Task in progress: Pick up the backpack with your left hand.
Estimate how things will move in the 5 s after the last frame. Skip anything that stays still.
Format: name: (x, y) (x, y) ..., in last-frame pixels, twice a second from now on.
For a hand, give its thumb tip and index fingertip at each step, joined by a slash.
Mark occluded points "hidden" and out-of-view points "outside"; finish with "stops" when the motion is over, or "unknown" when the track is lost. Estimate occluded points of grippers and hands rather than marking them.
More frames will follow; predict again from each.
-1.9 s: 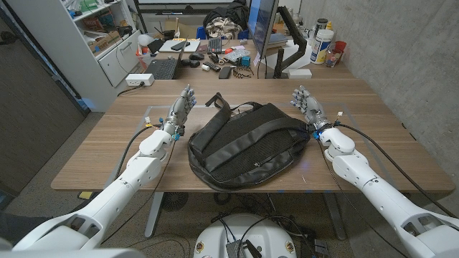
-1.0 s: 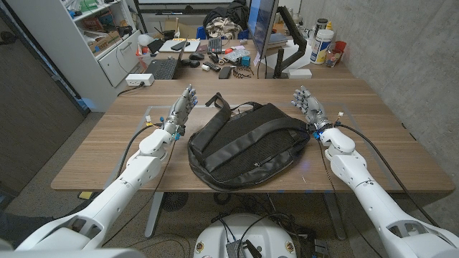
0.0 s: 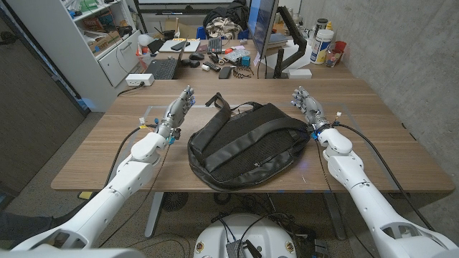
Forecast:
left robot hand: (192, 90)/(189, 86) (189, 89)/(186, 86) (187, 88)/(185, 86) (185, 89)/(183, 86) (183, 91)/(183, 88) (183, 94)/(183, 89) (185, 97)/(184, 91) (188, 100)/(186, 93) (194, 103)/(189, 95) (199, 106)/(194, 96) (205, 108)/(199, 97)
right robot hand: (296, 90)/(300, 87) (297, 89)/(301, 86) (296, 88)/(300, 85) (296, 88)/(300, 85) (297, 89)/(301, 86) (299, 89)/(304, 86) (301, 89)/(306, 85) (303, 88)/(308, 85) (305, 88)/(311, 85) (308, 89)/(313, 85) (310, 89)/(315, 85)

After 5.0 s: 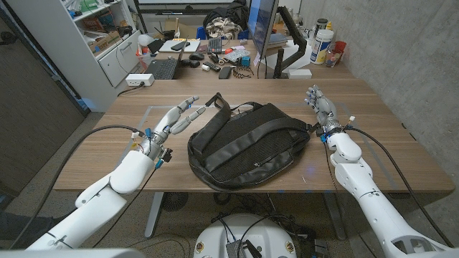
left robot hand: (205, 108)/(199, 97) (205, 112)/(198, 100) (206, 118)/(197, 104) (206, 124)/(196, 107) (206, 129)/(196, 109) (206, 134)/(197, 111) (205, 140)/(200, 113) (205, 145)/(202, 118) (206, 150)/(203, 124) (207, 154)/(204, 129) (206, 156)/(203, 132)
right robot hand: (310, 89)/(315, 85) (308, 87)/(313, 84) (306, 86)/(312, 83) (304, 85)/(310, 82) (303, 85)/(310, 81) (303, 84)/(309, 81) (303, 84)/(310, 80) (304, 83)/(310, 80) (303, 83)/(310, 79) (301, 82)/(308, 79) (300, 82)/(306, 78)

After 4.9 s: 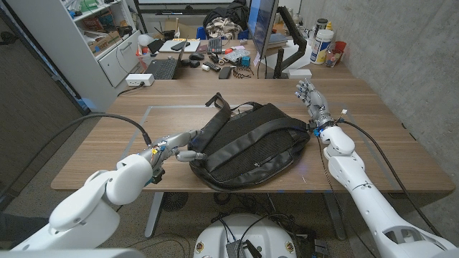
black backpack: (247, 145) (247, 145) (247, 145) (247, 145) (248, 145) (248, 146) (248, 146) (250, 145) (252, 142) (253, 138) (251, 132)
left robot hand: (207, 156)/(204, 132) (206, 157)/(202, 133) (205, 157)/(203, 134) (204, 158)/(202, 137) (203, 158)/(203, 140) (201, 156)/(204, 143) (199, 152)/(205, 147) (201, 149)/(205, 145) (202, 138)/(207, 134) (205, 125)/(209, 120) (205, 112)/(209, 108)

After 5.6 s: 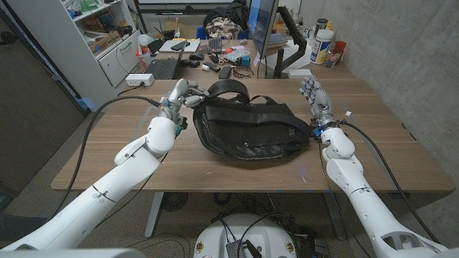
black backpack: (249, 126) (243, 120) (238, 115) (235, 110) (232, 103) (228, 90) (224, 78) (218, 68) (213, 58) (213, 54) (210, 47)
left robot hand: (204, 97)/(209, 94) (202, 85)/(206, 81) (201, 74)/(205, 70) (201, 63)/(206, 60) (203, 51)/(208, 49) (210, 32)/(215, 30) (214, 17)/(220, 15) (216, 4)/(221, 1) outside outside outside

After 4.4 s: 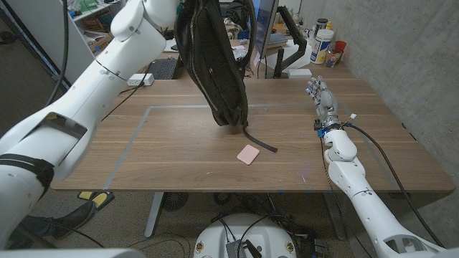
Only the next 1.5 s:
black backpack: (214, 54) (210, 47) (209, 42) (208, 38)

